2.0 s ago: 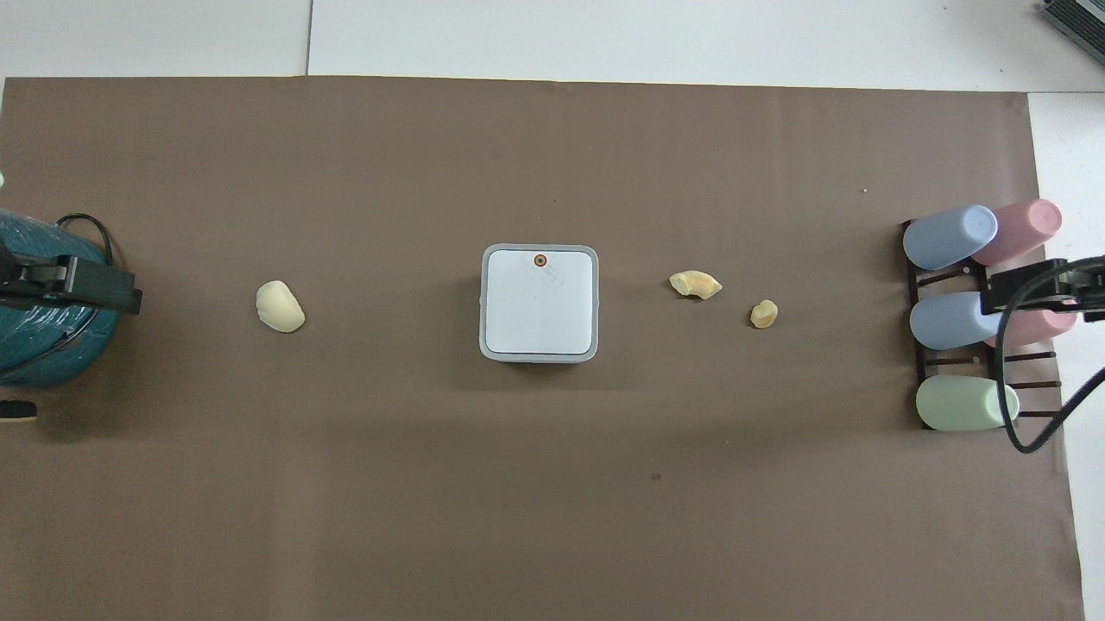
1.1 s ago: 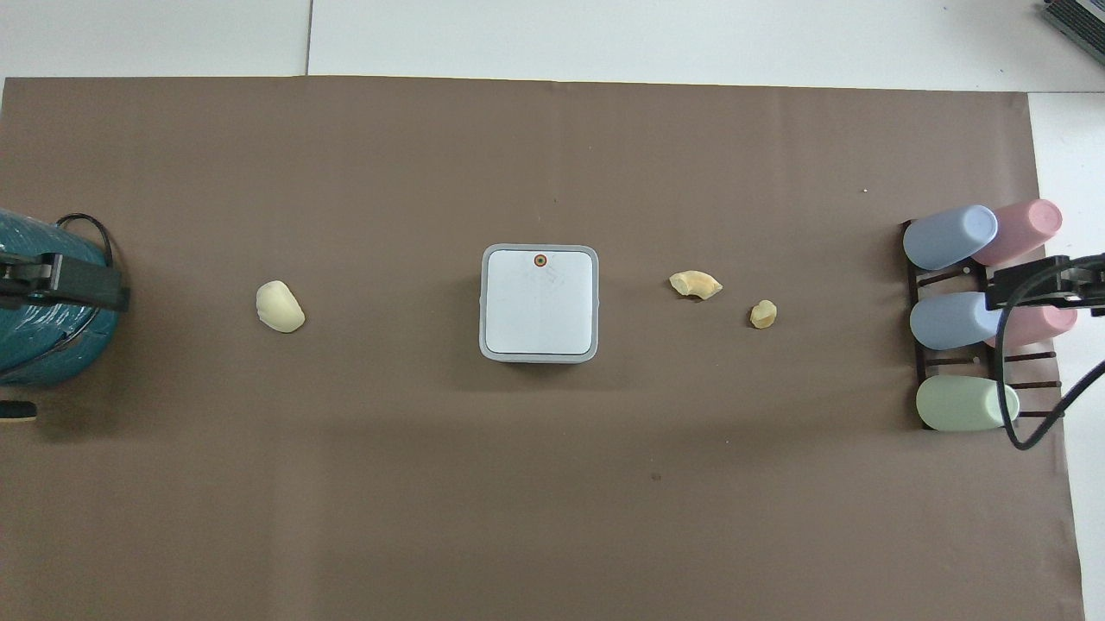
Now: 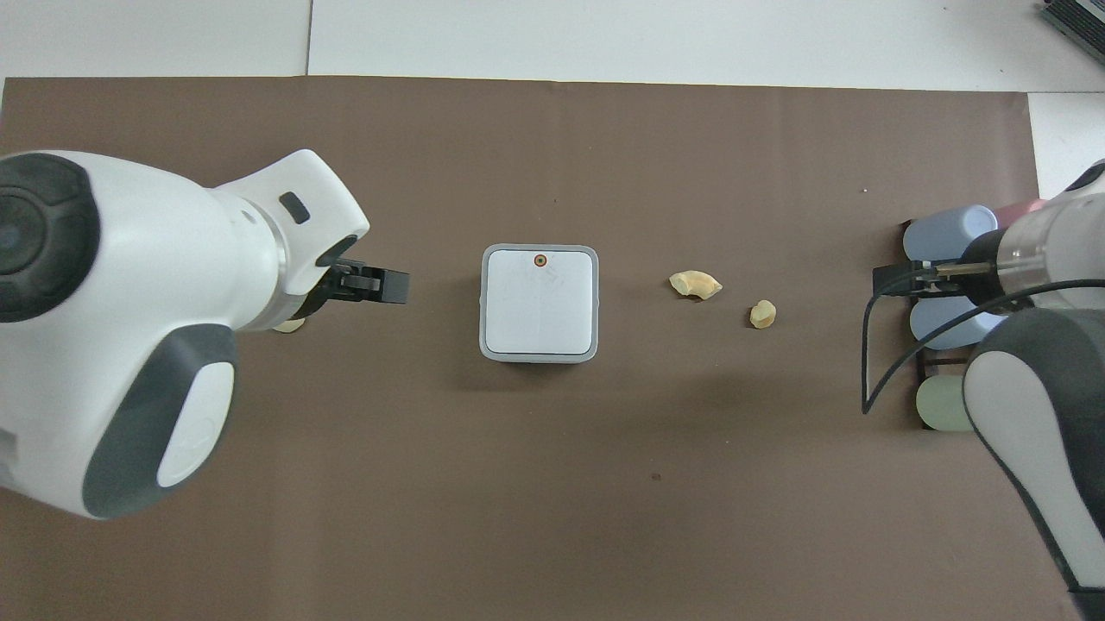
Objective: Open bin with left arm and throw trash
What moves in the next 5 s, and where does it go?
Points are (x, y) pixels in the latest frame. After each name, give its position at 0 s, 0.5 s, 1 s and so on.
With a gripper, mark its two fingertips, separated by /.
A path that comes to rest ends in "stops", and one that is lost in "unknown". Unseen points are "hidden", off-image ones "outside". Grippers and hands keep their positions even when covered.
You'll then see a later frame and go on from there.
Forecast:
small beige food scrap: (763, 314) (763, 314) (763, 314) (765, 310) (767, 299) (769, 283) (708, 263) (580, 271) hidden hidden hidden
robot's left gripper: (478, 277)/(431, 274) (509, 255)/(508, 254) (529, 242)/(528, 242) (542, 245)/(541, 245) (539, 254)/(538, 254) (491, 306)/(489, 306) (419, 321)/(418, 321) (372, 280)/(340, 285) (315, 259)/(258, 274) (309, 291)/(258, 307) (292, 295)/(277, 300)
robot's right gripper: (889, 284)/(819, 288) (817, 289)/(757, 296) (800, 305)/(744, 313) (772, 309)/(764, 310) (787, 281)/(782, 282) (805, 274)/(799, 274) (709, 253)/(703, 252) (585, 249)/(572, 244) (548, 288)/(517, 274) (580, 277)/(520, 247) (711, 237)/(643, 231)

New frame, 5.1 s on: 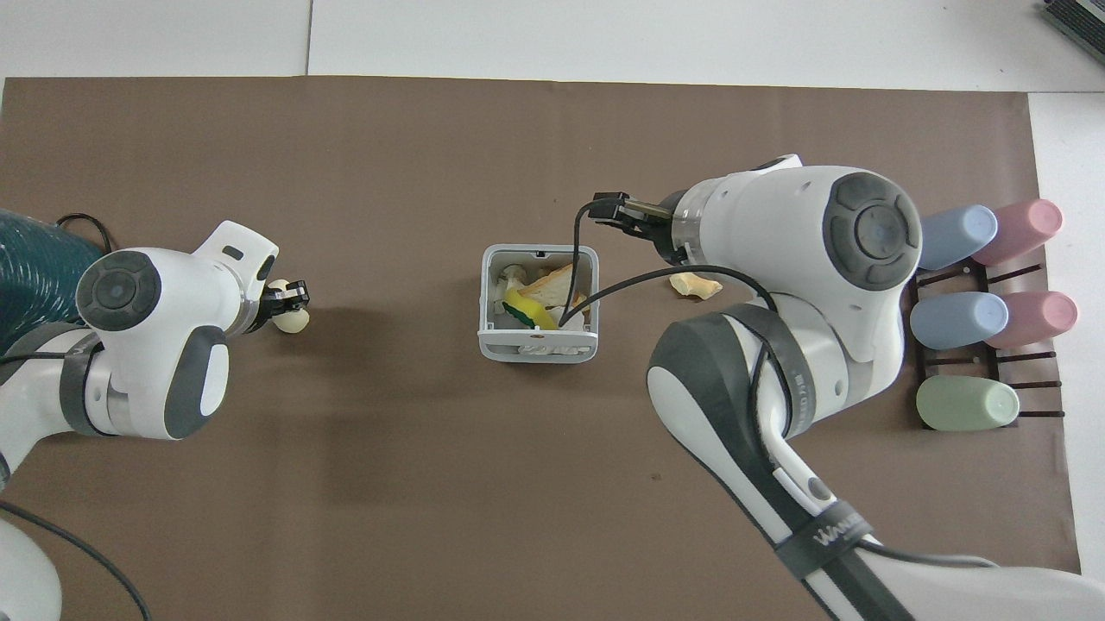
pale onion wedge: (287, 305) (336, 266) hidden hidden hidden (518, 274) stops
curved beige food scrap: (694, 285) (694, 285) (694, 285) (694, 283) (697, 264) (677, 228) (592, 251) (529, 280) (523, 283) (513, 313) hidden
robot's left gripper: (292, 290)/(279, 294) (357, 263)/(349, 264) (456, 264)/(447, 264) (519, 280)/(489, 280) (534, 284)/(463, 285) (435, 286)/(360, 289) (261, 268)/(176, 266) (136, 254)/(35, 247) (91, 249)/outside (95, 263)/outside (92, 281)/outside
robot's right gripper: (721, 239)/(654, 243) (749, 248)/(701, 287) (724, 255)/(688, 300) (717, 266)/(693, 298) (713, 268)/(708, 274) (692, 238)/(687, 241) (579, 278)/(573, 279) (547, 305)/(541, 306) (562, 303)/(529, 307) (573, 295)/(517, 303) (579, 292)/(512, 300)

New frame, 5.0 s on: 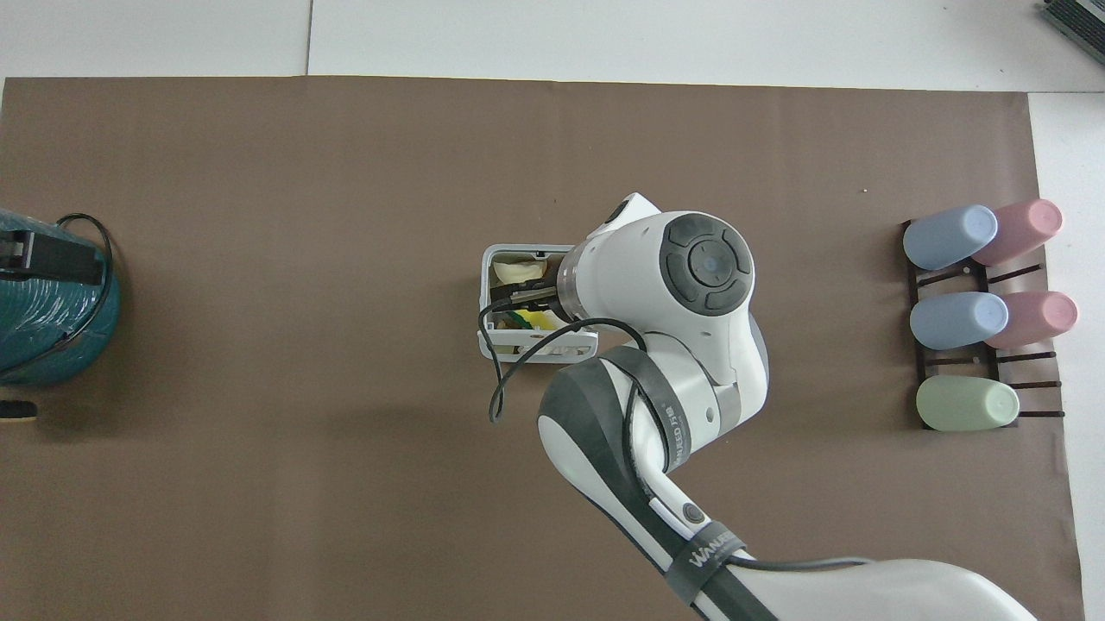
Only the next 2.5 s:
robot's right gripper: (579, 292)/(512, 300) (628, 246)/(560, 257) (830, 208)/(751, 206) (979, 260)/(889, 249) (1102, 289)/(1000, 278) (1075, 291)/(977, 281)

